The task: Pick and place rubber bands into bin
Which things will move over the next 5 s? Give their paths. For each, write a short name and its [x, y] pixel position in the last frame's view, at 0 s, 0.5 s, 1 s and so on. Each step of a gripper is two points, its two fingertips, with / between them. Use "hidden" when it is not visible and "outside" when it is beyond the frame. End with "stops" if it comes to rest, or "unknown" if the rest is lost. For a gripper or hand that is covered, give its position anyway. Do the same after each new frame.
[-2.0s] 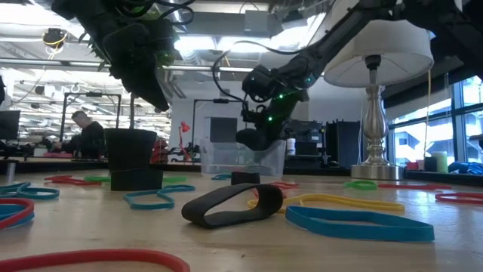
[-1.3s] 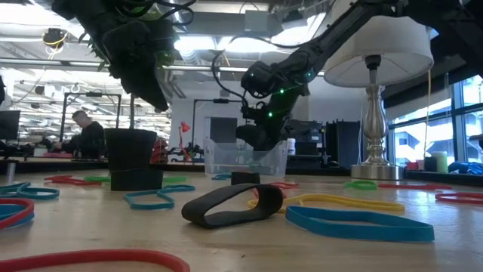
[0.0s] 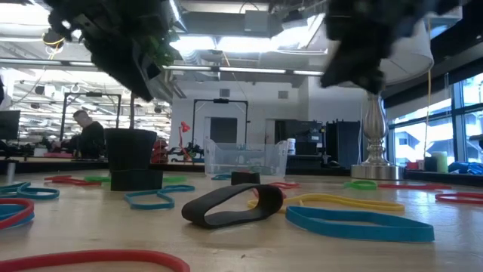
blue rubber band: [26, 191] [26, 191] [26, 191] [24, 190] [30, 160] [162, 85] [237, 88] [244, 146] [242, 159] [242, 165] [242, 165]
robot's left gripper: [151, 98]/[151, 98] [159, 75]/[159, 75] [79, 136]/[78, 134] [44, 201]/[28, 208] [61, 143]/[60, 143] [181, 71]/[181, 71] [243, 72]/[243, 72] [241, 133]/[241, 133] [239, 149]/[239, 151] [245, 123]/[245, 126] [264, 107]/[264, 107]
robot's right gripper: [321, 84]/[322, 87] [441, 93]/[441, 93] [460, 80]/[459, 80] [460, 79]/[459, 80] [460, 79]/[459, 80] [438, 81]/[437, 82] [401, 88]/[401, 89] [385, 94]/[385, 94] [381, 96]/[381, 96] stops

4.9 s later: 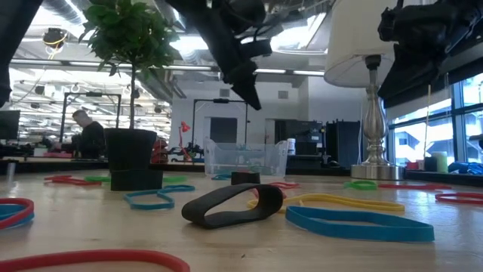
small green rubber band: [361, 184] [361, 184] [361, 184] [339, 165] [317, 146] [274, 102] [258, 126] [272, 156] [269, 162] [264, 169] [264, 169]
robot's left gripper: [260, 109]/[260, 109] [256, 108]/[256, 108] [240, 133]/[240, 133] [186, 116]/[186, 116] [148, 107]/[148, 107] [126, 132]/[126, 132] [126, 135]/[125, 135] [124, 136]/[124, 136] [126, 135]/[125, 135] [149, 105]/[149, 105] [122, 124]/[122, 124]
robot's right gripper: [380, 96]/[380, 97] [356, 74]/[355, 76] [342, 116]/[343, 120] [361, 181]/[369, 183] [351, 176]/[352, 176] [263, 89]/[263, 89] [260, 132]/[260, 132] [274, 149]/[277, 148] [278, 147]/[285, 144] [273, 93]/[275, 93] [341, 80]/[341, 81]

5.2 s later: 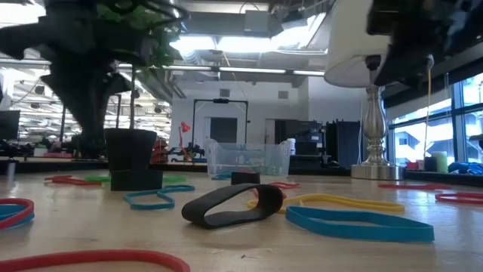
red rubber band: [72, 181] [72, 181] [64, 169] [87, 121] [151, 85] [207, 109] [248, 138] [241, 157] [236, 168] stops
long green rubber band: [106, 179] [106, 179] [104, 173] [99, 173] [95, 181] stops
robot's left gripper: [96, 137]/[92, 136] [74, 173]/[64, 174] [57, 185]/[57, 185] [77, 103]/[77, 103] [167, 71]/[167, 71] [249, 88]/[250, 88] [245, 133]/[245, 133] [233, 146]/[235, 147] [234, 123]/[236, 124] [260, 104]/[260, 104] [245, 139]/[245, 139]
robot's right gripper: [379, 83]/[379, 84] [408, 75]/[408, 75] [425, 70]/[424, 72] [420, 74]/[419, 76] [415, 76]/[415, 77] [423, 116]/[423, 117] [393, 119]/[393, 120] [377, 120]/[378, 121] [377, 120]/[377, 121] [390, 122]/[390, 122] [398, 107]/[398, 107]

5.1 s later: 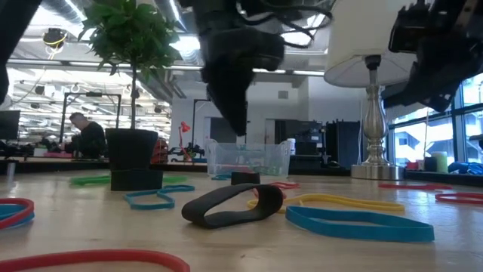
wide black rubber band: [245, 179] [245, 179] [245, 179] [245, 179] [245, 174] [236, 103] [262, 136] [263, 167] stops
robot's left gripper: [239, 135]/[239, 135] [151, 124]/[151, 124] [106, 125]/[106, 125] [97, 122]/[97, 121] [100, 121]/[100, 121] [121, 126]/[121, 125] [140, 125]/[140, 125] [141, 125]/[141, 125] [134, 124]/[134, 124] [121, 118]/[121, 118] [140, 87]/[139, 87]
robot's right gripper: [401, 102]/[400, 102] [336, 70]/[336, 70] [245, 92]/[246, 93] [242, 167]/[252, 168] [246, 174]/[247, 174] [237, 105]/[237, 105] [262, 138]/[264, 138] [260, 139]/[264, 139] [257, 117]/[257, 117] [281, 111]/[281, 111] [337, 110]/[337, 111]

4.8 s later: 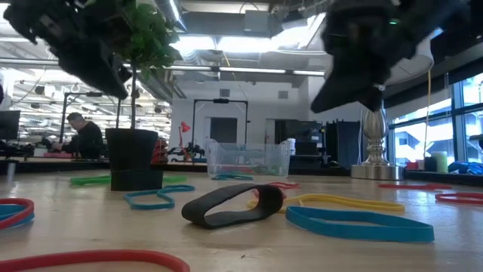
red rubber band: [277, 189] [277, 189] [277, 189] [274, 177] [266, 148] [258, 118] [250, 121] [243, 144] [235, 168] stops
robot's left gripper: [125, 96]/[125, 96] [205, 88]/[205, 88] [279, 150]/[289, 147] [259, 190]/[275, 194] [250, 187]/[250, 187] [255, 102]/[255, 102] [247, 97]/[247, 97] [240, 134]/[240, 134] [236, 139]/[238, 139] [269, 91]/[269, 91] [258, 127]/[258, 127]
robot's right gripper: [312, 110]/[312, 110] [376, 101]/[376, 102] [411, 95]/[411, 96] [418, 90]/[417, 91] [418, 91]/[417, 92] [415, 92]/[414, 93] [394, 95]/[394, 95] [385, 96]/[385, 96] [385, 96]/[385, 97] [384, 88]/[384, 89] [415, 89]/[415, 89]

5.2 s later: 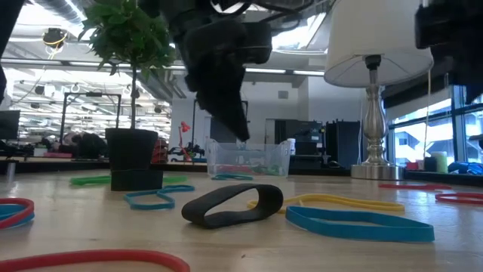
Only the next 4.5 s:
yellow rubber band: hidden hidden hidden hidden [357, 105] [399, 147] [449, 190] [465, 193] stops
robot's left gripper: [245, 140]/[245, 140] [190, 118]/[190, 118] [137, 97]/[137, 97] [126, 97]/[126, 97] [139, 98]/[139, 98] [148, 99]/[148, 99] stops
robot's right gripper: [473, 103]/[473, 103] outside outside outside [401, 61]/[401, 61] [364, 66]/[364, 66] outside outside outside outside

